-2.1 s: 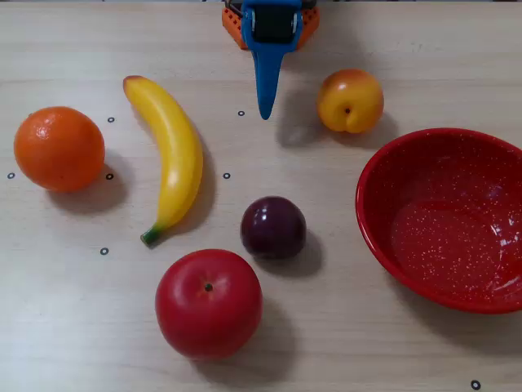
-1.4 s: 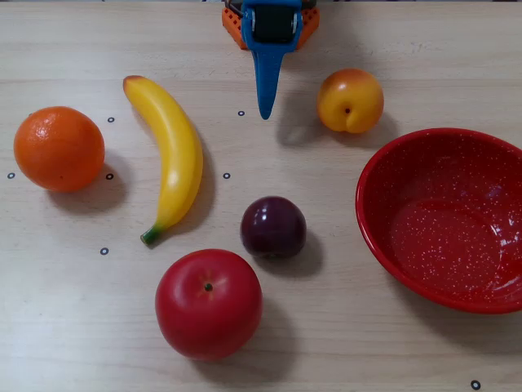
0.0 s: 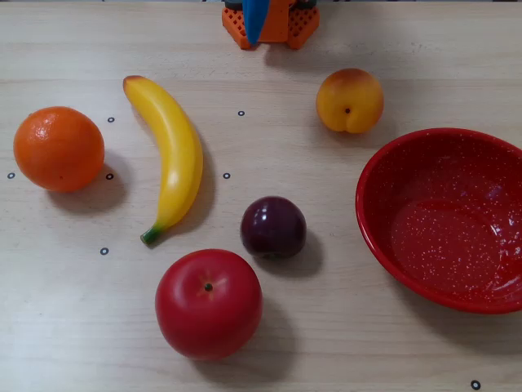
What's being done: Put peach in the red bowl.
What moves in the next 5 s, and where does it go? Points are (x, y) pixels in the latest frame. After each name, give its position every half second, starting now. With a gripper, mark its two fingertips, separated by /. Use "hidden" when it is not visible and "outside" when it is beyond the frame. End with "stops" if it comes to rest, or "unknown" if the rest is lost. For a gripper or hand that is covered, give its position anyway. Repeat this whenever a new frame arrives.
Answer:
blue robot gripper: (252, 41)/(252, 44) (280, 17)/(285, 22) (299, 33)/(314, 47) (315, 30)/(343, 47) (320, 28)/(389, 47) (318, 41)/(398, 59) (314, 58)/(398, 74) (314, 74)/(399, 89) (313, 90)/(396, 105) (312, 101)/(395, 116) (315, 110)/(399, 123)

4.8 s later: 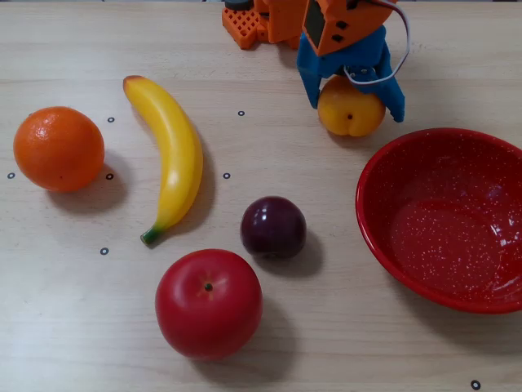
yellow-orange peach: (352, 105) (352, 114) (349, 118) (348, 117) (350, 117) (349, 113) (343, 103) (336, 91) (335, 72) (351, 47) (427, 82)
blue robot gripper: (315, 108)/(399, 122) (315, 112)/(399, 126) (313, 120)/(396, 133) (312, 124)/(393, 137) (313, 124)/(391, 136) (313, 122)/(391, 129) (306, 110)/(386, 121) (299, 94)/(379, 114) (297, 75)/(381, 99) (308, 57)/(403, 73) (378, 101)/(490, 107)

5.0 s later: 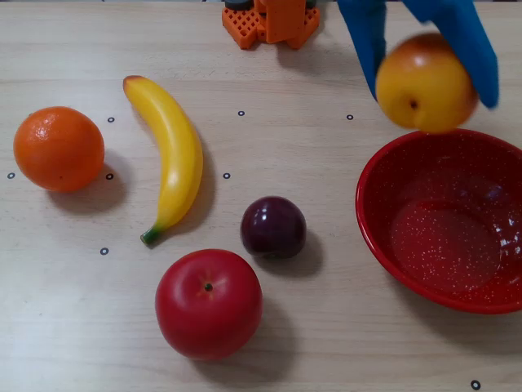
yellow-orange peach: (427, 82) (461, 172) (470, 207) (463, 211) (466, 227) (465, 235) stops
blue robot gripper: (378, 101)/(490, 107) (414, 169)/(518, 207) (427, 201)/(520, 247) (419, 205)/(513, 248) (423, 189)/(519, 217) (425, 149)/(510, 170) (372, 84)/(393, 88) (304, 18)/(308, 20) (281, 38)/(282, 41) (274, 84)/(274, 87) (274, 117)/(274, 119)

